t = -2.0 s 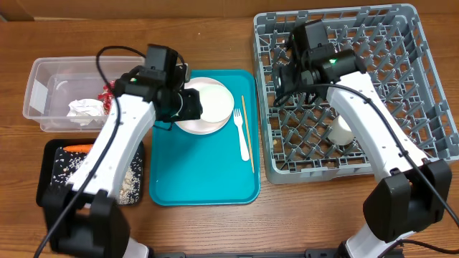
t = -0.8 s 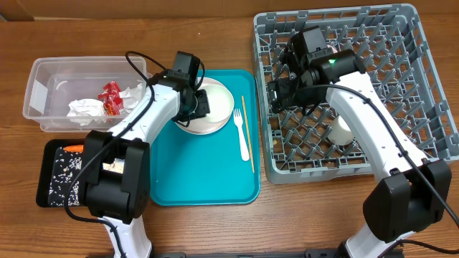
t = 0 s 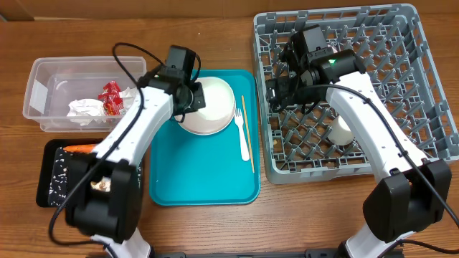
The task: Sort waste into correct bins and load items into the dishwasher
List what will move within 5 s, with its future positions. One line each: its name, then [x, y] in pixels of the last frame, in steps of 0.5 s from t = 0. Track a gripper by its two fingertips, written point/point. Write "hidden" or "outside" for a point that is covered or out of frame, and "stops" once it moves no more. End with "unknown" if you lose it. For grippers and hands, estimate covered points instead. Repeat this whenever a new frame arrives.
white bowl: [214, 100] [214, 100] [222, 102] [229, 106] [235, 110] [237, 111] [237, 111] [238, 111] [239, 111] [239, 108] [239, 107]
robot's left gripper: [191, 102]/[191, 101] [190, 103]/[190, 103] [198, 104]/[198, 104] [208, 109]/[208, 109] [214, 111]/[214, 111] [217, 113]/[217, 113] [217, 113]/[217, 113] [218, 112]/[218, 112] [218, 111]/[219, 111] stops
robot's right gripper: [267, 100]/[299, 94] [263, 97]/[287, 95] [255, 104]/[272, 100] [243, 110]/[258, 103] [241, 109]/[256, 101] [242, 107]/[254, 101] [245, 106]/[253, 101] [244, 106]/[254, 101] [244, 109]/[255, 105] [244, 111]/[256, 107] [243, 110]/[256, 108]

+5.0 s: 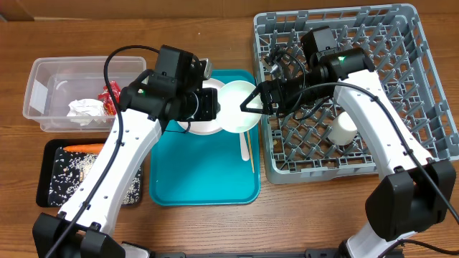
white bowl: [239, 107] [239, 107] [239, 110] [242, 109] [243, 108] [256, 95] [298, 78] [321, 85] [330, 100] stops
robot's left gripper: [218, 108]/[219, 108] [218, 108]/[219, 108] [216, 108]/[223, 108] [216, 109]/[224, 108] [204, 83]/[215, 83] [184, 100]/[196, 99] [177, 103]/[193, 103] [183, 113]/[195, 112] [177, 113]/[196, 113] [167, 116]/[204, 115] [167, 116]/[204, 114]
robot's right gripper: [243, 110]/[256, 108] [245, 109]/[255, 108] [246, 109]/[254, 108] [248, 109]/[255, 108] [248, 108]/[256, 107] [262, 95]/[270, 94] [312, 67]/[326, 67] [315, 68]/[330, 65] [322, 64]/[338, 63] [346, 78]/[370, 86] [335, 91]/[359, 99]

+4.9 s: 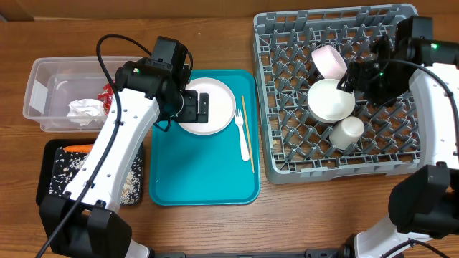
white bowl: [331, 100] [331, 101] [331, 101] [329, 101] [325, 101] [318, 101] [318, 101] [316, 101] [315, 102] [335, 79] [363, 67]
robot's right gripper: [338, 88]/[362, 96] [331, 98]/[353, 105] [329, 101]/[349, 107] [327, 101]/[347, 108] [320, 101]/[339, 110] [317, 103]/[335, 113] [318, 103]/[334, 111] [323, 103]/[332, 107] [326, 102]/[332, 104] [350, 85]/[350, 85] [395, 73]/[395, 73]

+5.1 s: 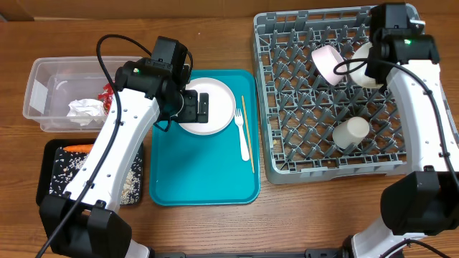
white bowl: [369, 65] hidden [352, 22] [381, 37] hidden [326, 35] [314, 27] [278, 29] [282, 33] [276, 34] [283, 44]
robot's right gripper: [402, 71]/[402, 71] [369, 37]/[369, 37] [356, 29]/[356, 29] [406, 50]/[406, 50] [368, 49]/[368, 49] [343, 48]/[343, 48] [331, 20]/[331, 20] [301, 11]/[301, 11] [300, 14]/[300, 14] [295, 21]/[295, 21] [303, 16]/[303, 16]

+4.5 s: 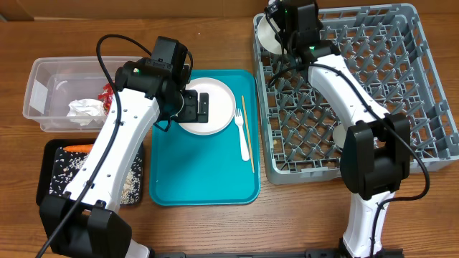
white bowl: [276, 34] [283, 44] [290, 53] [294, 67] [292, 86] [286, 96] [282, 97] [282, 97] [280, 98] [279, 97] [275, 94]
robot's left gripper: [167, 116]/[204, 114] [167, 116]/[204, 114] [167, 116]/[204, 114] [166, 111]/[203, 110] [211, 93]/[223, 92] [231, 83]/[265, 81] [234, 88]/[260, 84] [250, 98]/[271, 97] [252, 91]/[259, 91] [252, 91]/[258, 91] [252, 91]/[252, 91]
robot's right gripper: [295, 21]/[295, 21] [303, 16]/[303, 16] [315, 32]/[315, 32] [310, 83]/[310, 83] [310, 99]/[310, 99] [305, 103]/[305, 103] [301, 102]/[301, 103] [302, 102]/[302, 102] [301, 103]/[302, 103] [300, 100]/[300, 100] [288, 99]/[302, 100]

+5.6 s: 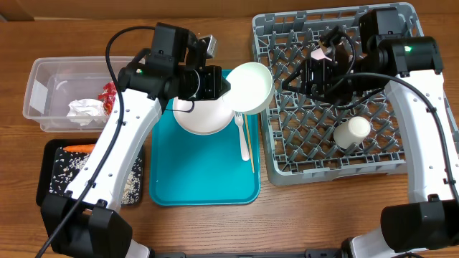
white bowl: [249, 88] [256, 89] [257, 87] [260, 89] [260, 89] [260, 88] [260, 88] [259, 91] [260, 90] [260, 90] [271, 81]
robot's left gripper: [229, 86]/[229, 86] [237, 85]/[237, 85] [238, 83]/[238, 83] [241, 85]/[241, 85] [242, 84]/[242, 84] [241, 84]/[241, 84] [241, 85]/[241, 85] [235, 85]/[246, 85] [235, 83]/[246, 84] [222, 71]/[234, 70] [203, 80]/[220, 78]
robot's right gripper: [283, 88]/[306, 94] [275, 81]/[295, 88] [271, 76]/[288, 83] [264, 76]/[278, 82] [260, 85]/[276, 93] [263, 88]/[276, 94] [265, 89]/[276, 93] [266, 89]/[276, 93] [267, 89]/[277, 93] [267, 88]/[278, 92] [278, 78]/[291, 81]

